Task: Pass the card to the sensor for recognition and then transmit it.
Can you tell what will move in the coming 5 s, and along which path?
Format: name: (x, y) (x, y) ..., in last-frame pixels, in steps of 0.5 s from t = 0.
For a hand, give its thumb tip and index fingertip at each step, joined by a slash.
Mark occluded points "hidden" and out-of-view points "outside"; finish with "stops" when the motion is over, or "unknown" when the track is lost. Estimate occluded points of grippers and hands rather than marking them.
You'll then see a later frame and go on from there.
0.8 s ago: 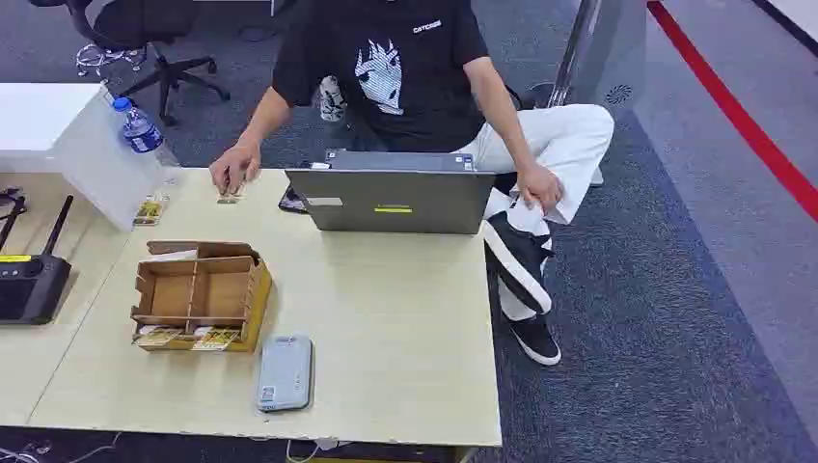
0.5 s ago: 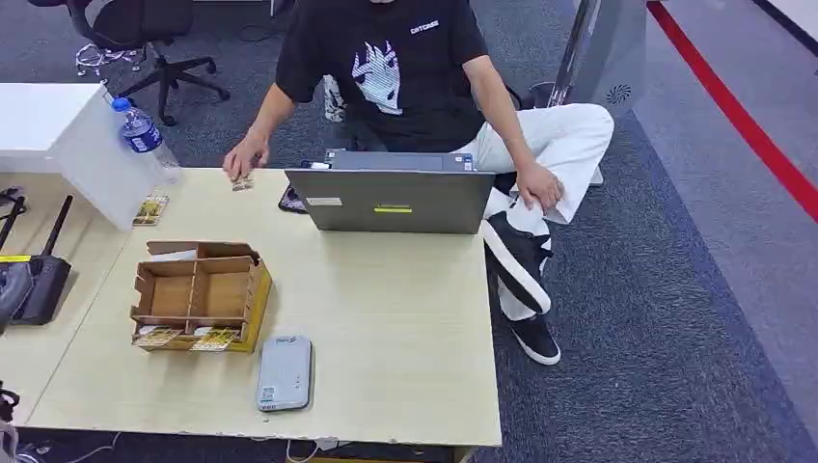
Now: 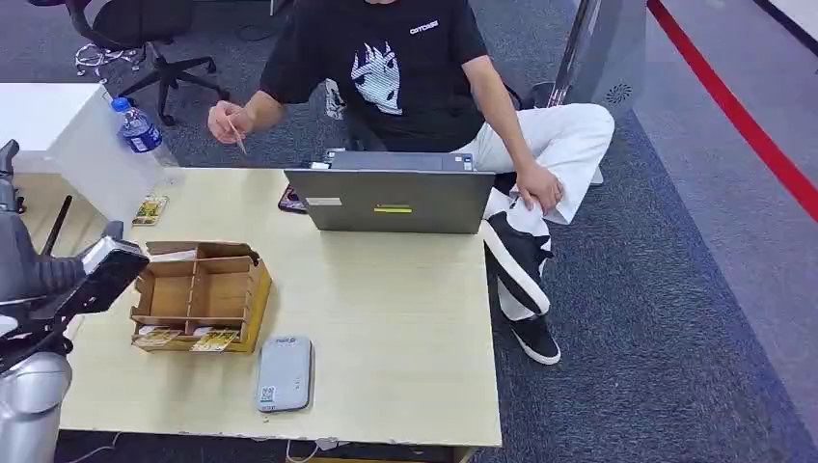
pale printed card: (239, 138) (197, 194) (197, 233) (197, 271) (213, 288) (228, 305) (244, 322) (212, 280) (179, 237) (165, 215) (161, 213)
yellow hotel card: (216, 339) (216, 339) (216, 339) (216, 339) (220, 354) (225, 370) (229, 385) (228, 390) stops
robot hand: (116, 224)/(13, 142) (184, 243)/(155, 165) (186, 263)/(173, 217) (188, 284)/(190, 270) (208, 299)/(211, 284) (228, 315)/(232, 299) (248, 330)/(253, 313) (209, 289)/(213, 273) (170, 249)/(173, 233) (185, 304)/(184, 262) (185, 360)/(185, 297)
human hand on the left: (230, 123)/(238, 138) (196, 185)/(217, 196) (202, 205)/(200, 226) (208, 224)/(183, 257) (193, 222)/(171, 243) (178, 220)/(160, 229) (162, 219)/(148, 215) (165, 219)/(149, 214) (167, 220)/(151, 213) (157, 208)/(146, 203) (153, 206)/(143, 206)

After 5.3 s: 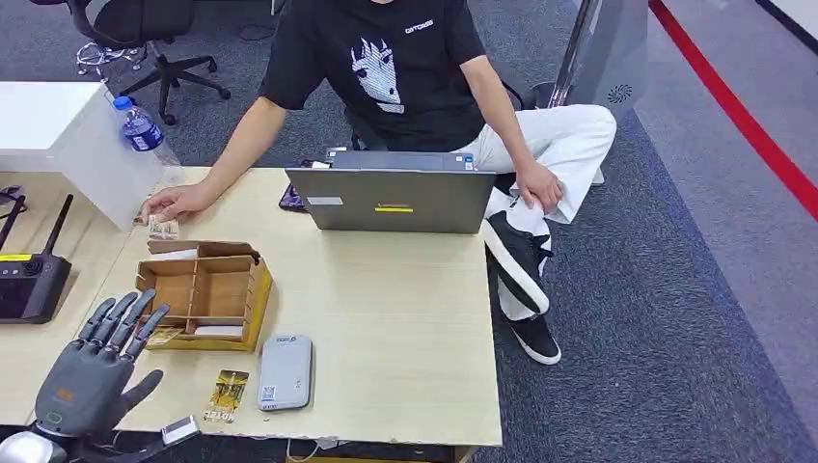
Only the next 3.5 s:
pale printed card: (164, 226) (163, 228) (162, 229) (190, 228) (197, 228) (202, 234) stops
yellow hotel card: (156, 336) (156, 336) (156, 336) (156, 336) (161, 325) (155, 258) (151, 211) (148, 173)
robot hand: (160, 373)/(166, 308) (156, 362)/(161, 295) (153, 350)/(157, 281) (164, 342)/(169, 281) (161, 327)/(166, 316) (165, 262)/(166, 248) (163, 215)/(163, 200) (162, 176)/(161, 161)
human hand on the left: (159, 219)/(143, 221) (159, 219)/(141, 223) (160, 219)/(140, 225) (166, 224)/(159, 226) (173, 226)/(164, 228) (173, 216)/(148, 224) (150, 172)/(146, 192) (132, 137)/(144, 166)

